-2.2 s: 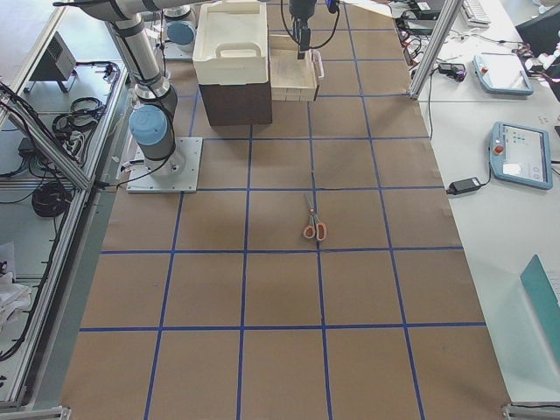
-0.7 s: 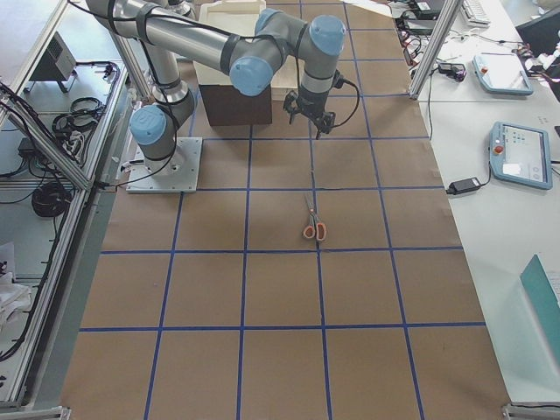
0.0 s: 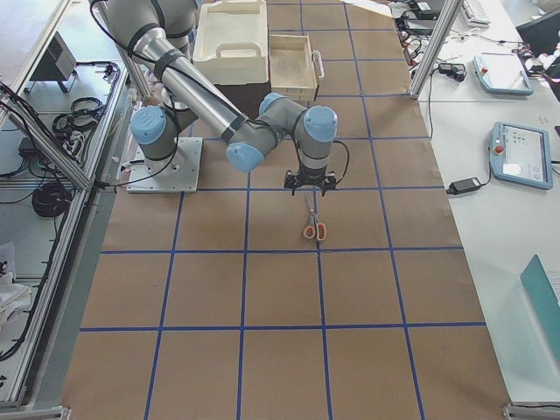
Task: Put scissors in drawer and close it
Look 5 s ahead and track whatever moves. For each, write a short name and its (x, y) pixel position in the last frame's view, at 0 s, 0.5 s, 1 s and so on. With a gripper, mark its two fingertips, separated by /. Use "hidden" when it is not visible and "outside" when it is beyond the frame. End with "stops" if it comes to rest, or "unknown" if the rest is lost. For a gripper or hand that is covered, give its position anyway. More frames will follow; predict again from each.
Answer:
orange-handled scissors: (313, 222) (313, 222) (313, 222) (313, 222) (313, 222) (313, 222) (313, 223) (314, 224) (324, 216) (339, 201) (335, 139)
robot's right gripper: (294, 192)/(322, 193) (295, 204)/(321, 202) (296, 211)/(321, 208) (301, 217)/(326, 213) (301, 219)/(325, 215) (303, 220)/(321, 217) (304, 220)/(319, 218) (309, 221)/(317, 220) (314, 222)/(323, 221) (334, 199)/(343, 197) (335, 137)/(345, 134)

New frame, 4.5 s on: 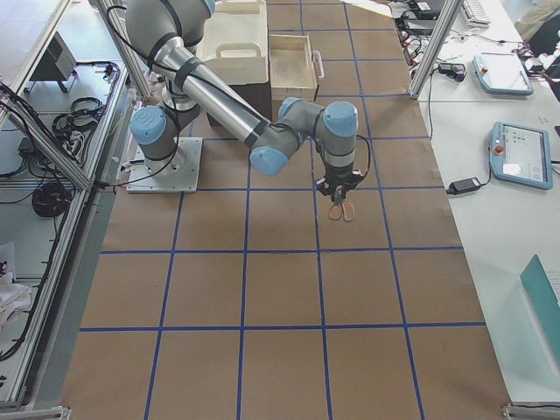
orange-handled scissors: (339, 201) (335, 138) (323, 87) (311, 64) (303, 61) (296, 60) (293, 64) (290, 67) stops
robot's right gripper: (334, 198)/(344, 196) (335, 136)/(344, 133) (319, 81)/(328, 80) (304, 56)/(312, 54) (297, 55)/(304, 53) (293, 59)/(301, 58) (290, 63)/(298, 63) (286, 67)/(294, 67) stops

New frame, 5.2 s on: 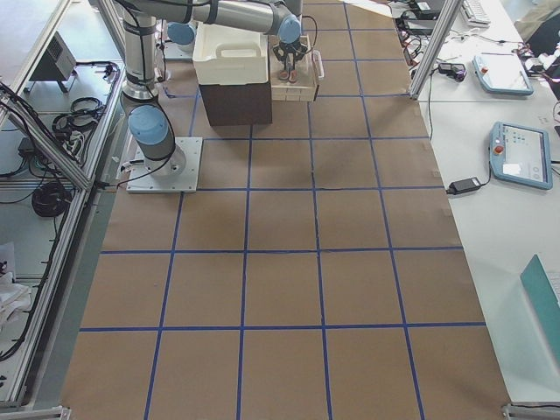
robot's left gripper: outside outside outside outside outside outside outside outside outside (332, 14)/(337, 24) (331, 43)/(337, 54)
robot's right gripper: (285, 69)/(293, 69) (285, 70)/(293, 70) (285, 69)/(293, 69) (282, 61)/(298, 60) (283, 50)/(306, 51) (287, 44)/(310, 49) (290, 43)/(304, 56) (299, 42)/(304, 59) stops

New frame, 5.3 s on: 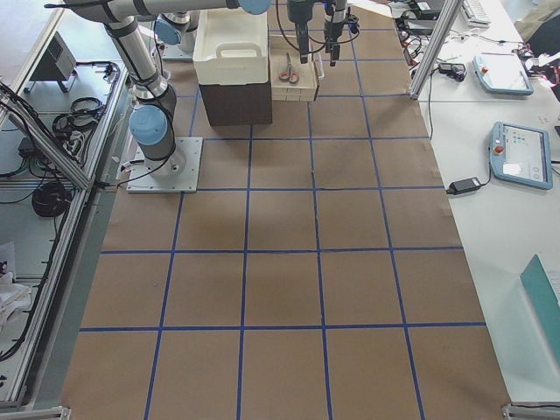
orange-handled scissors: (288, 71) (287, 71) (285, 70) (282, 70) (279, 70) (275, 70) hidden hidden hidden hidden hidden
wooden drawer with white handle: (293, 68) (293, 68) (290, 68) (287, 67) (283, 67) (278, 67) (272, 67) (265, 67) (260, 67) (255, 67) (250, 67)
robot's left gripper: (327, 52)/(332, 64) (320, 57)/(324, 70) (315, 54)/(319, 68) (312, 53)/(317, 66) (307, 51)/(313, 65) (303, 49)/(309, 63) (296, 49)/(302, 63) (290, 49)/(296, 64) (283, 48)/(288, 64) (280, 49)/(284, 65) (276, 47)/(280, 64)

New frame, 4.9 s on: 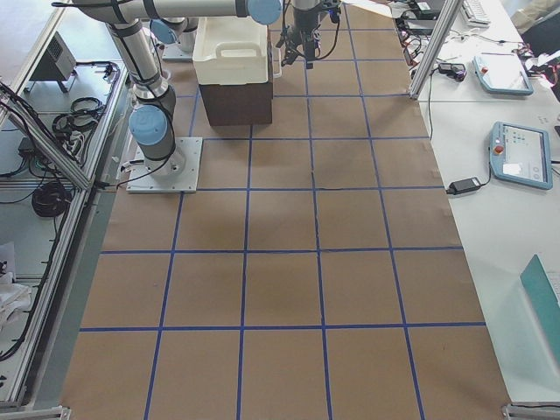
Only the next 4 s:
robot's left gripper: (277, 48)/(280, 65) (276, 47)/(279, 64) (295, 42)/(300, 57) (320, 8)/(326, 19) outside outside outside stops

